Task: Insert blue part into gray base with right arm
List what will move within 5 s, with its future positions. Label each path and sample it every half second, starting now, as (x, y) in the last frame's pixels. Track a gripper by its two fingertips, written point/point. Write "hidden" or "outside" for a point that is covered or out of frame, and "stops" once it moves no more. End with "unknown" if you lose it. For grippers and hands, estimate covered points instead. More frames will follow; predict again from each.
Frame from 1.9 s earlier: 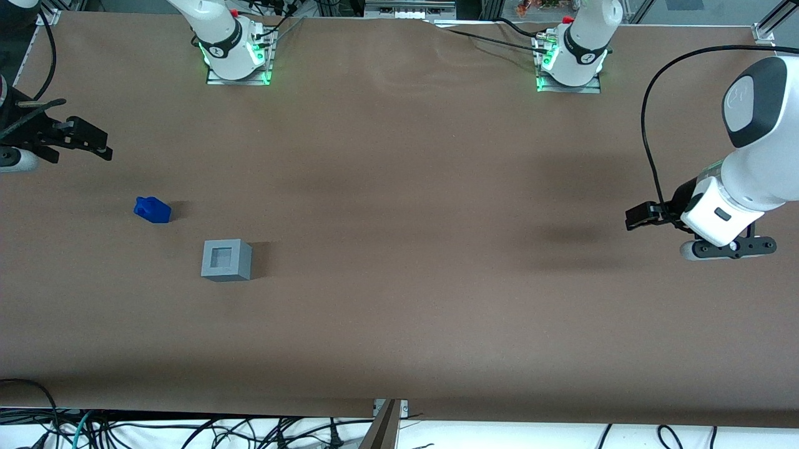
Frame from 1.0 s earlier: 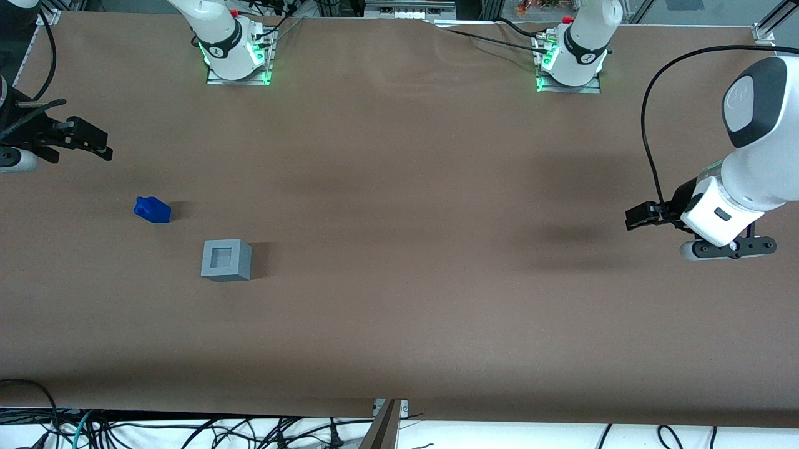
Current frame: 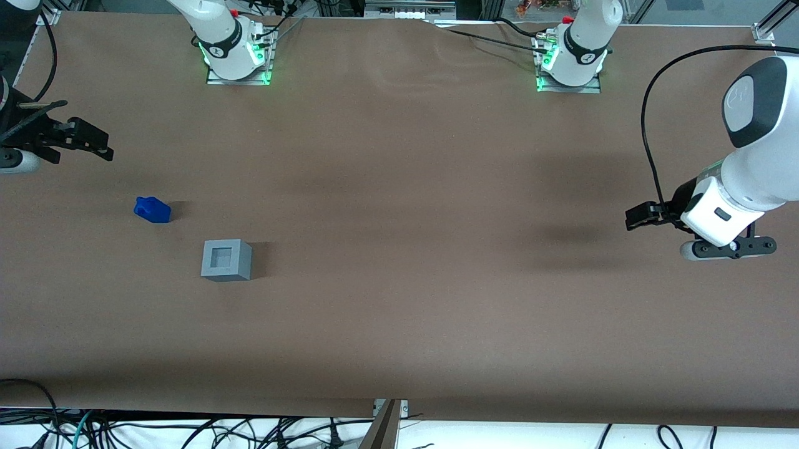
blue part: (152, 210) (152, 210) (152, 210) (152, 210) (152, 210) (152, 210) (152, 210) (149, 213) (145, 228) (174, 237) (189, 245)
gripper: (62, 160)/(110, 157) (63, 160)/(111, 158) (68, 163)/(115, 161) (79, 180)/(120, 180) (88, 210)/(124, 210) (113, 209)/(146, 209) (128, 209)/(160, 210) (139, 213)/(157, 213) (125, 227)/(145, 226) (170, 236)/(190, 235) (189, 250)/(208, 250)

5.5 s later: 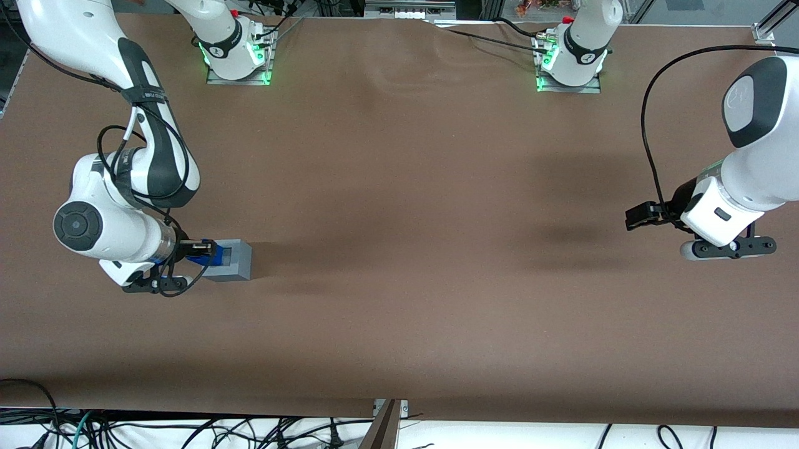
gripper: (192, 253)/(212, 252) (198, 253)/(217, 252) (199, 253)/(218, 252) (199, 254)/(219, 253) (201, 255)/(221, 254) (202, 255)/(222, 254) (202, 255)/(222, 254) (201, 255)/(221, 254) (202, 255)/(221, 254) (190, 261)/(222, 259) (158, 258)/(199, 256)

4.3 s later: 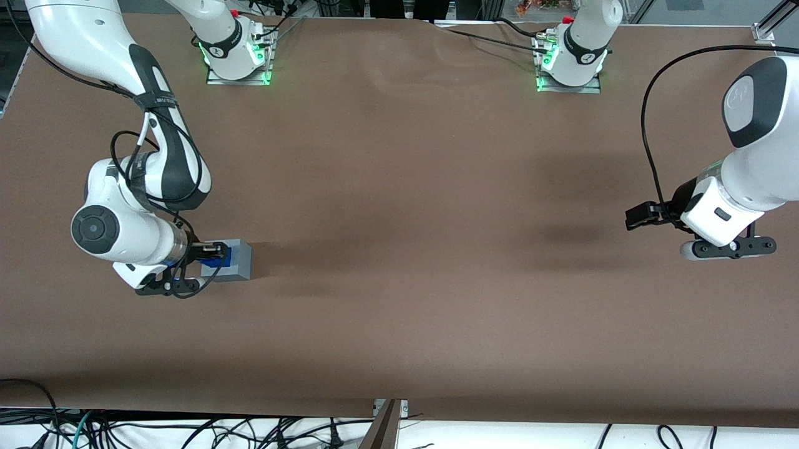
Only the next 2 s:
gripper: (200, 256)/(222, 255) (178, 265)/(216, 263) (109, 228)/(155, 228) (74, 183)/(121, 186) (81, 169)/(125, 173)

